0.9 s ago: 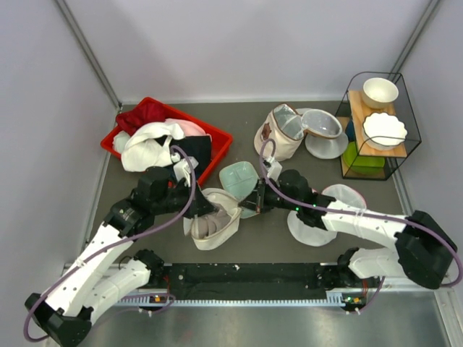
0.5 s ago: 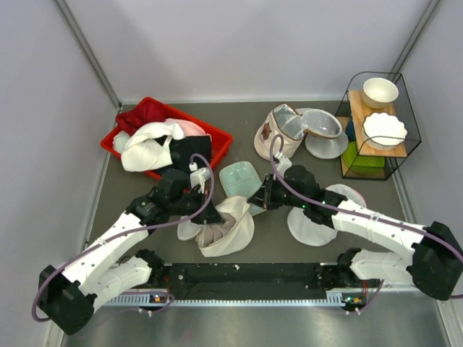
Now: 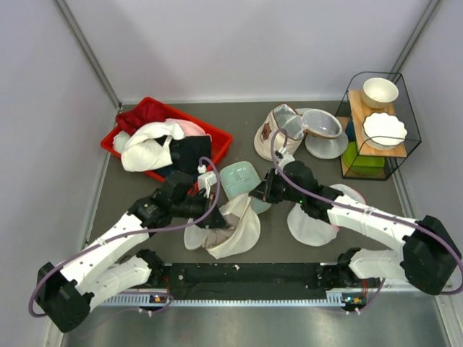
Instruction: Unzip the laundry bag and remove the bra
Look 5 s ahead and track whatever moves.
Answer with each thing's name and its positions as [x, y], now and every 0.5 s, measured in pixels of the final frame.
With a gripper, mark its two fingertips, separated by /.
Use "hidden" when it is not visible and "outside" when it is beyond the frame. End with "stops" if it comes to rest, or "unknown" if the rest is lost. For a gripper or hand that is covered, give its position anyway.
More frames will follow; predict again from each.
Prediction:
cream mesh laundry bag: [226, 228] [229, 233] [229, 222] [229, 218] [228, 217] [227, 217] stops
taupe bra: [221, 230] [231, 211] [205, 158] [196, 129] [181, 133] [172, 136] stops
robot's left gripper: [229, 227]/[229, 227] [231, 203]/[231, 203] [196, 140]/[196, 140] [188, 111]/[188, 111] [158, 127]/[158, 127] [147, 137]/[156, 127] [140, 124]/[156, 114] [150, 157]/[171, 151] [151, 176]/[171, 171] [156, 183]/[175, 177] [153, 188]/[174, 182]
robot's right gripper: [250, 193]/[250, 193] [259, 204]/[259, 204] [263, 206]/[263, 206] [265, 205]/[265, 205] [263, 202]/[263, 202] [261, 202]/[261, 202] [260, 202]/[260, 202] [241, 209]/[241, 209] [217, 209]/[234, 203] [250, 199]/[274, 194] [294, 184]/[321, 187]

